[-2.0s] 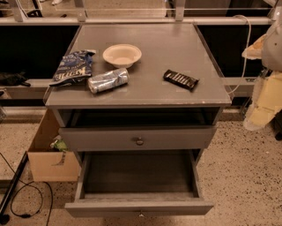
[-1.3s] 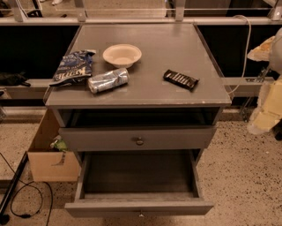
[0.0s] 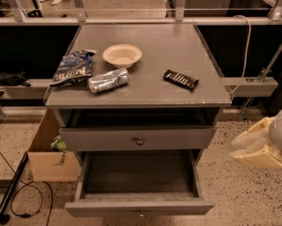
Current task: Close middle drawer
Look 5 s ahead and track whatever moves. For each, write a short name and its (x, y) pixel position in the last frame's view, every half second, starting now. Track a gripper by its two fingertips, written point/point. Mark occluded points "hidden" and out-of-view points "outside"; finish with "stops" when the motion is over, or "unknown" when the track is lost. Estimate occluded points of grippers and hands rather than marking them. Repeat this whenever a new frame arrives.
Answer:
robot gripper: (233, 143)/(231, 154) (230, 149)/(230, 153) (226, 152)/(226, 157) (207, 165)/(207, 170) (189, 178)/(189, 183) (180, 187)/(180, 191) (174, 192)/(173, 196) (177, 195)/(177, 199) (188, 202)/(187, 206) (200, 201)/(199, 206) (198, 203)/(197, 207)

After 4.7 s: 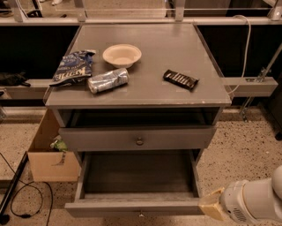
robot gripper: (200, 201)/(199, 206) (197, 204)/(197, 208) (195, 206)/(195, 210) (194, 208)/(194, 212) (193, 210)/(192, 214) (186, 214)/(186, 218) (177, 214)/(177, 218) (173, 215)/(172, 219) (171, 217)/(170, 220) (171, 213)/(167, 222) (171, 208)/(163, 224)

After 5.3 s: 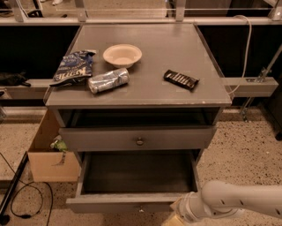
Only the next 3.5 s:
grey wooden drawer with knob: (139, 179) (139, 169) (139, 161) (139, 158) stops
robot gripper: (171, 206)/(161, 224) (175, 193)/(162, 224) (172, 188)/(160, 219) (167, 197)/(163, 209) (166, 199)/(165, 203) (165, 194)/(165, 197) (163, 182)/(163, 185) (164, 182)/(163, 185)

